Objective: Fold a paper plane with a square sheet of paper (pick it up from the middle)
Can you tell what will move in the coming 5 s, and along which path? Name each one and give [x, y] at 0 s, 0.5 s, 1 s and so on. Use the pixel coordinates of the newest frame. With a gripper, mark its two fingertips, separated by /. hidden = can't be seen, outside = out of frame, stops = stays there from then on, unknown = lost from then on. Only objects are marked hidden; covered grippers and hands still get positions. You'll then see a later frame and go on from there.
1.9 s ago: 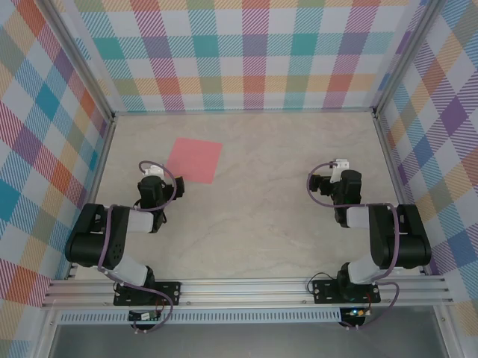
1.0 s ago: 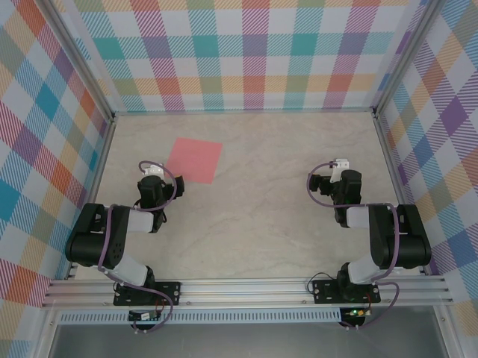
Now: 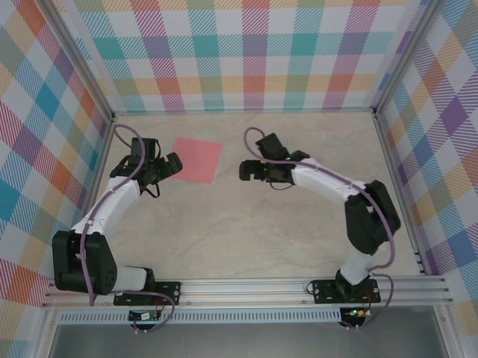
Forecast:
pink square paper sheet: [193, 160] [193, 160] [193, 160] [203, 169] [228, 192] [228, 192] [239, 199] [261, 212] [264, 213] stops
robot's left gripper: [150, 175]/[174, 164] [155, 184]/[177, 168] [153, 189]/[174, 172] [153, 189]/[174, 173] [155, 194]/[176, 177] [161, 198]/[180, 180] [163, 199]/[182, 181] [175, 204]/[193, 186] [191, 208]/[210, 193] [196, 208]/[216, 194] [197, 209]/[216, 194]
robot's right gripper: [246, 173]/[271, 174] [211, 175]/[233, 172] [211, 177]/[230, 173] [219, 184]/[237, 175] [258, 202]/[277, 193] [212, 189]/[230, 185] [222, 197]/[241, 195] [248, 218]/[271, 212] [250, 214]/[276, 211] [253, 215]/[278, 213] [256, 215]/[278, 213]

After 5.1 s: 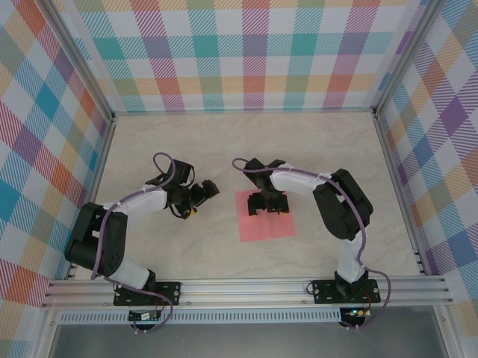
pink square paper sheet: [265, 213] [258, 213] [246, 198] [241, 192] [241, 194] [243, 199] [247, 203] [258, 208] [268, 216] [272, 220] [272, 220]
robot's left gripper: [197, 210]/[216, 195] [202, 207]/[220, 192] [218, 202]/[229, 187] [230, 197]/[234, 187] [232, 191]/[233, 187] [231, 195]/[233, 192] [234, 196]/[234, 196] [244, 200]/[244, 200] [262, 206]/[262, 206] [267, 210]/[267, 210] [264, 211]/[264, 211]
robot's right gripper: [257, 214]/[278, 213] [258, 213]/[268, 213] [245, 196]/[250, 199] [243, 188]/[247, 193] [244, 189]/[249, 196] [246, 195]/[252, 202] [247, 197]/[255, 206] [255, 199]/[271, 210] [267, 203]/[288, 213] [272, 209]/[288, 216] [275, 216]/[288, 221]

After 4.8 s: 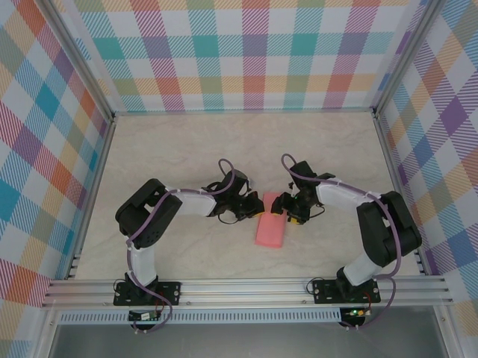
robot's left gripper: [265, 211]/[265, 211] [259, 214]/[264, 212] [253, 208]/[261, 204] [247, 206]/[256, 202] [243, 205]/[252, 201] [255, 208]/[259, 206] [259, 212]/[262, 210] [261, 212]/[265, 211] [267, 214]/[268, 213] [266, 216]/[267, 216] [266, 218]/[266, 217]

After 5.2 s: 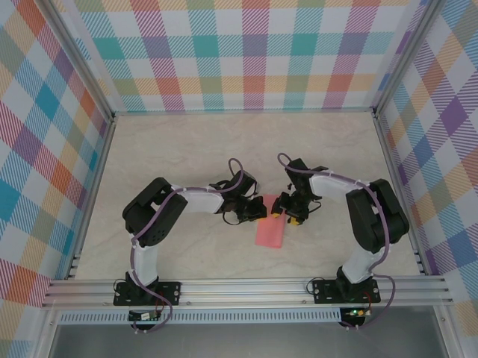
robot's right gripper: [275, 216]/[288, 222] [275, 206]/[278, 207] [269, 214]/[269, 214] [276, 219]/[276, 219] [291, 220]/[291, 220] [278, 214]/[278, 214] [288, 211]/[288, 212] [275, 206]/[275, 206] [287, 201]/[287, 201] [285, 195]/[285, 195] [289, 199]/[289, 199]

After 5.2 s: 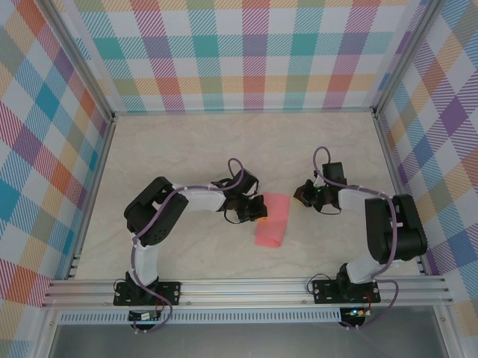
pink square paper sheet: [273, 220] [273, 221] [273, 221] [273, 221] [273, 221] [273, 221] [273, 221] [273, 221] [249, 219] [234, 217] [234, 217]
robot's left gripper: [264, 220]/[264, 220] [264, 220]/[264, 220] [264, 220]/[264, 220] [264, 220]/[264, 220] [264, 221]/[264, 221] [264, 221]/[264, 221] [264, 221]/[264, 221] [264, 220]/[264, 220] [238, 213]/[238, 213] [231, 212]/[231, 212] [244, 219]/[244, 219]
robot's right gripper: [293, 196]/[293, 196] [277, 222]/[277, 222] [289, 233]/[289, 233] [275, 228]/[275, 228] [282, 242]/[282, 242] [283, 237]/[283, 237] [282, 245]/[282, 245] [291, 246]/[291, 246] [278, 222]/[278, 222] [250, 209]/[250, 209] [244, 210]/[244, 210]

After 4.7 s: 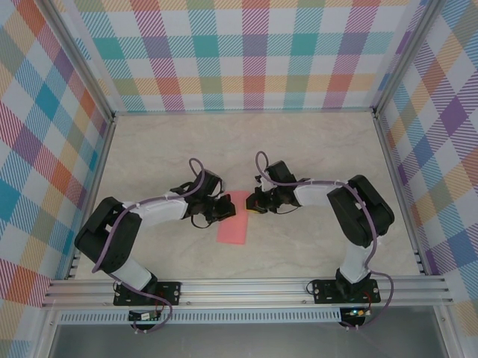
robot's left gripper: [235, 214]/[235, 214] [247, 223]/[247, 223] [246, 225]/[246, 225] [244, 225]/[244, 225] [244, 225]/[244, 225] [244, 225]/[244, 225] [247, 221]/[247, 221] [249, 220]/[249, 220] [248, 231]/[248, 231] [248, 237]/[248, 237] [245, 238]/[245, 238]
robot's right gripper: [245, 209]/[245, 209] [244, 211]/[244, 211] [244, 211]/[244, 211] [243, 208]/[243, 208] [246, 187]/[246, 187] [244, 197]/[244, 197] stops

